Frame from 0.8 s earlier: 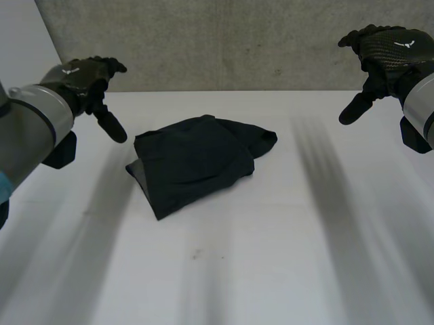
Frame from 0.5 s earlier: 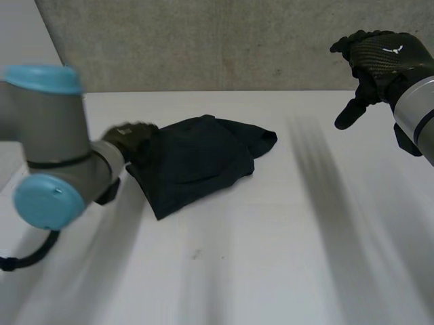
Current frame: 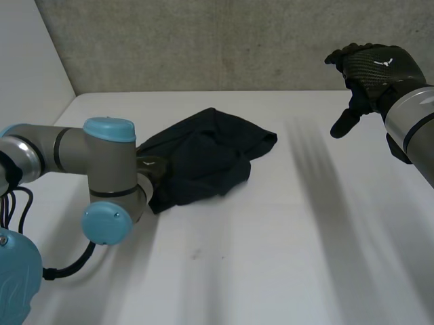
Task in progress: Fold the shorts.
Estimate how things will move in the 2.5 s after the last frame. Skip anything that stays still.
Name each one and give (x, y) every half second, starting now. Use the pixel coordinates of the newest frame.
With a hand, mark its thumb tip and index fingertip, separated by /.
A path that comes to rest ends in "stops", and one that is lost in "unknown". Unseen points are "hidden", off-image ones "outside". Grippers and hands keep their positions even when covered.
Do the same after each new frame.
dark shorts: (197, 156) (208, 169) (218, 181) (229, 193) (229, 193) (227, 187)
left gloved robot hand: (163, 190)/(171, 173) (171, 188)/(187, 154) (179, 186)/(203, 134) (188, 184)/(218, 114) (166, 272)/(178, 230) (158, 244)/(167, 230)
right gloved robot hand: (334, 135)/(326, 62) (336, 151)/(318, 82) (338, 168)/(310, 103) (340, 184)/(302, 124) (333, 229)/(306, 192) (327, 210)/(317, 202)

